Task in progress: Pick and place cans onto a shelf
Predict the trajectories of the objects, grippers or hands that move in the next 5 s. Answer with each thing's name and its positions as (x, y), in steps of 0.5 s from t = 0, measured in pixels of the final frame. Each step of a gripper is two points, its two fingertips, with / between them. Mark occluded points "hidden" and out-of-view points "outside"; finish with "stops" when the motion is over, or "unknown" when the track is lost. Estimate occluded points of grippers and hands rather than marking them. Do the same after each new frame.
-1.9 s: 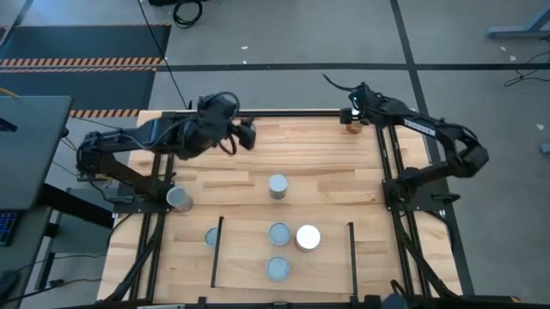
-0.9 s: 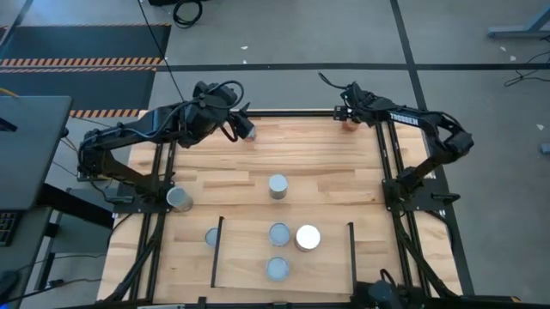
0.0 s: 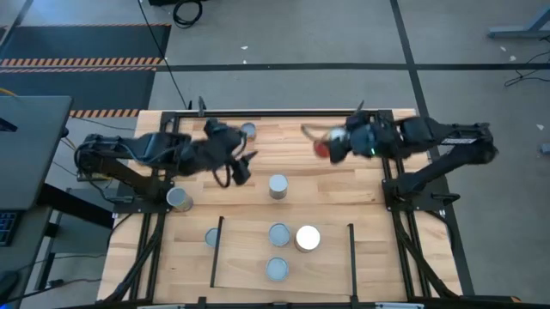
red and orange labeled can: (327, 145) (301, 234) (307, 283) (328, 279) (341, 273) (339, 277) hidden hidden hidden (331, 277) (331, 277)
robot's left gripper: (246, 138)/(257, 154) (241, 180)/(248, 199) (244, 201)/(250, 220) (251, 207)/(257, 225) (251, 204)/(258, 221) (251, 203)/(258, 220) (253, 204)/(260, 220) stops
robot's right gripper: (322, 144)/(337, 136) (299, 242)/(305, 217) (304, 297)/(306, 269) (337, 300)/(337, 273) (336, 292)/(338, 266) (342, 296)/(323, 279) (345, 299)/(322, 289) (346, 292)/(321, 282) (345, 291)/(318, 280) (322, 265)/(303, 242) (306, 237)/(304, 233)

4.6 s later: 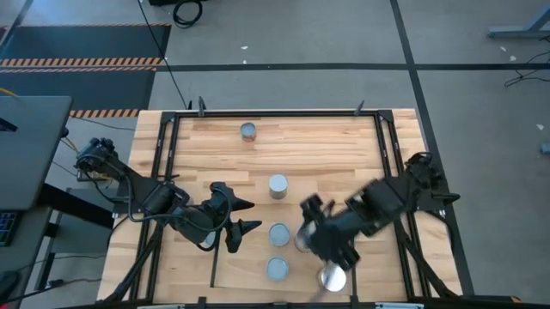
tall can with shiny lid: (307, 238) (313, 238) (320, 239) (327, 241) (327, 241) (327, 242) (330, 240) hidden hidden hidden (334, 238)
robot's right gripper: (317, 253)/(302, 229) (307, 236)/(307, 235) (312, 235)/(312, 235) (328, 240)/(328, 240) (327, 237)/(327, 236) (329, 236)/(329, 236) (327, 240)/(326, 239) (329, 234)/(329, 234) (326, 239)/(326, 239) (330, 232)/(330, 232) (335, 281)/(335, 281)

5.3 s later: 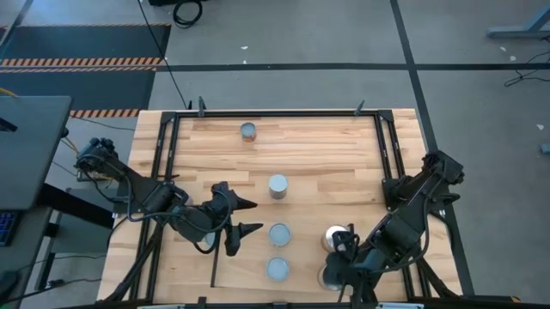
robot's left gripper: (257, 205)/(263, 224) (258, 205)/(263, 224) (258, 205)/(263, 223) (251, 198)/(255, 217) (248, 195)/(253, 214) stops
robot's right gripper: (336, 280)/(336, 280) (338, 279)/(338, 279) (335, 279)/(335, 279) (295, 262)/(294, 260) (266, 259)/(265, 249) (272, 266)/(273, 239) (285, 263)/(286, 238) (304, 265)/(304, 240) (302, 267)/(301, 242) (296, 277)/(289, 251) (301, 274)/(292, 249)

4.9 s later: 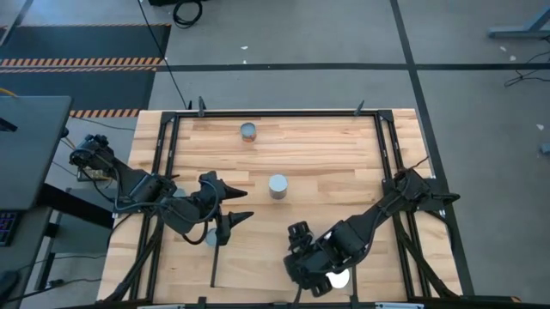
robot's left gripper: (247, 194)/(254, 212) (247, 194)/(253, 212) (247, 194)/(253, 212) (247, 195)/(253, 214) (247, 197)/(253, 216) (247, 195)/(253, 213) (248, 195)/(254, 213) (248, 195)/(253, 214) (248, 195)/(253, 213) (236, 198)/(240, 218) (206, 187)/(207, 209)
robot's right gripper: (299, 274)/(290, 250) (304, 274)/(295, 249) (300, 290)/(290, 264) (296, 294)/(289, 268) (311, 295)/(305, 267) (347, 307)/(343, 278) (339, 303)/(334, 274) (342, 306)/(338, 276) (340, 305)/(336, 275) (295, 237)/(301, 210) (268, 202)/(273, 178)

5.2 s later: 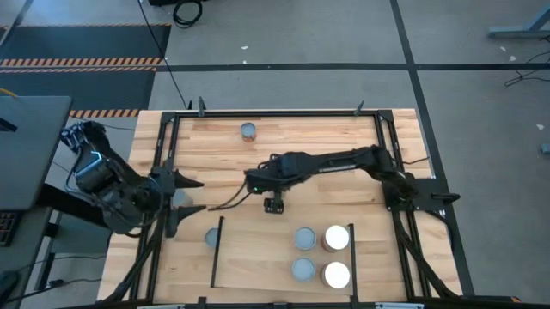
tall can with pale label: (278, 186) (278, 186) hidden hidden (269, 233) (271, 232) (270, 233) stops
robot's left gripper: (204, 186)/(207, 206) (205, 170)/(211, 190) (214, 146)/(222, 165) (211, 139)/(218, 159) (189, 135)/(192, 154) (199, 153)/(201, 171) (207, 166)/(210, 183) stops
robot's right gripper: (270, 198)/(272, 175) (275, 191)/(277, 169) (283, 196)/(285, 176) (278, 194)/(283, 178) (268, 224)/(273, 204) (274, 237)/(278, 215) (279, 244)/(277, 221) (275, 245)/(271, 220) (273, 245)/(270, 219) (263, 232)/(263, 207) (268, 237)/(268, 212)

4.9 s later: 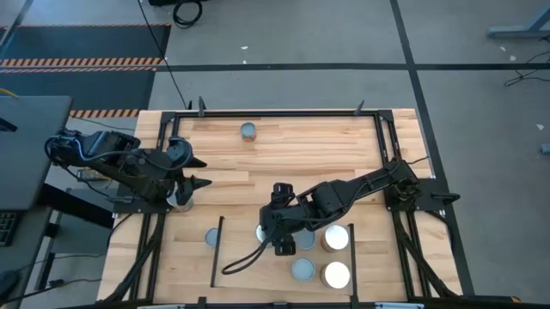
robot's right gripper: (268, 235)/(267, 210) (267, 235)/(267, 210) (298, 262)/(300, 236) (303, 264)/(305, 239) (300, 263)/(300, 239) (300, 265)/(303, 241) (300, 267)/(301, 242) (301, 270)/(300, 245) (298, 266)/(295, 241) (295, 266)/(293, 240) (293, 268)/(293, 242)

